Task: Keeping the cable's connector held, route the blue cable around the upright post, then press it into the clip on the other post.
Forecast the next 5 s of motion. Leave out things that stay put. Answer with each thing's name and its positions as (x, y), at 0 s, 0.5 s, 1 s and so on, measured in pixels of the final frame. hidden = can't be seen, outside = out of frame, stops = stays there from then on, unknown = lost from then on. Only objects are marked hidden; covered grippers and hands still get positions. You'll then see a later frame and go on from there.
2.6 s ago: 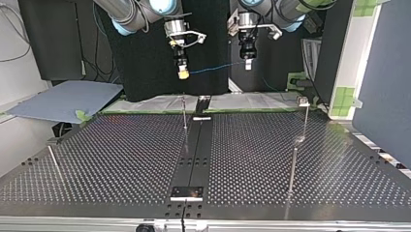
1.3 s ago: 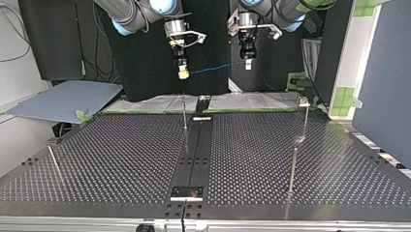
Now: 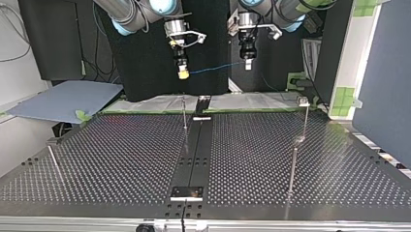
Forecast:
blue cable with connector: (235, 64) (235, 64) (235, 64) (235, 63) (236, 62) (238, 62) (240, 63) (242, 65) (244, 71) (246, 84) (249, 96)
robot's left gripper: (247, 67) (247, 67) (247, 67) (247, 67) (247, 67) (255, 66) (255, 66) (254, 69) (264, 74) (269, 94) (281, 101)
robot's right gripper: (184, 74) (184, 74) (184, 74) (185, 71) (186, 63) (186, 63) (186, 63) (190, 67) (193, 81) (193, 97) (189, 110)

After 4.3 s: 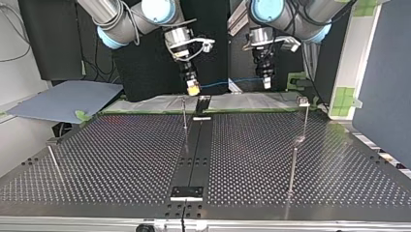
blue cable with connector: (245, 79) (248, 91) (254, 103) (261, 118) (267, 138) (277, 158) (285, 163) (285, 162) (283, 160) (277, 156) (271, 152)
robot's left gripper: (267, 86) (276, 100) (291, 108) (299, 128) (318, 151) (327, 171) (337, 177) (330, 180) (324, 180) (304, 170) (301, 168)
robot's right gripper: (194, 90) (190, 106) (192, 116) (196, 129) (195, 153) (202, 169) (209, 173) (212, 168) (215, 162) (218, 153) (219, 139)

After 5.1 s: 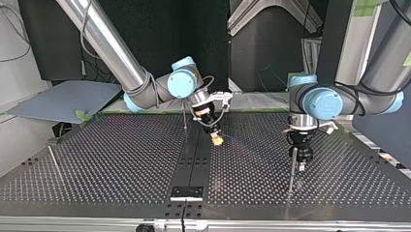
blue cable with connector: (270, 151) (267, 147) (265, 144) (264, 141) (262, 139) (260, 136) (258, 134) (257, 133) (256, 132) stops
robot's left gripper: (301, 168) (294, 163) (291, 160) stops
robot's right gripper: (218, 137) (216, 129) (215, 118) (213, 105) (210, 97) (204, 90) (197, 82) (190, 80) (184, 75) (179, 74) (175, 76)

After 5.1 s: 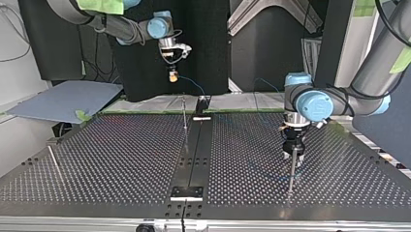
robot's left gripper: (293, 160) (293, 160) (294, 159) (291, 158) (291, 151) (291, 143) (296, 144) (301, 140) (303, 137) (301, 131) (312, 129)
robot's right gripper: (174, 77) (168, 72) (157, 75) (161, 75) stops

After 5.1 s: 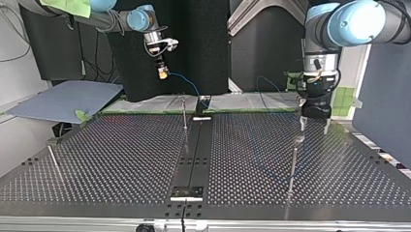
robot's left gripper: (315, 129) (332, 137) (327, 150) (332, 159) (310, 144) (304, 140) (305, 139) (310, 139) (312, 138) (313, 138) (285, 146)

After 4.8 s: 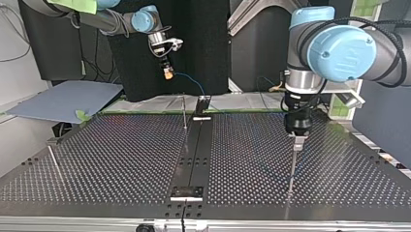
robot's left gripper: (296, 140) (267, 144) (247, 140) (247, 145) (251, 154) (259, 155) (257, 151) (257, 148) (258, 145) (256, 137) (250, 128)

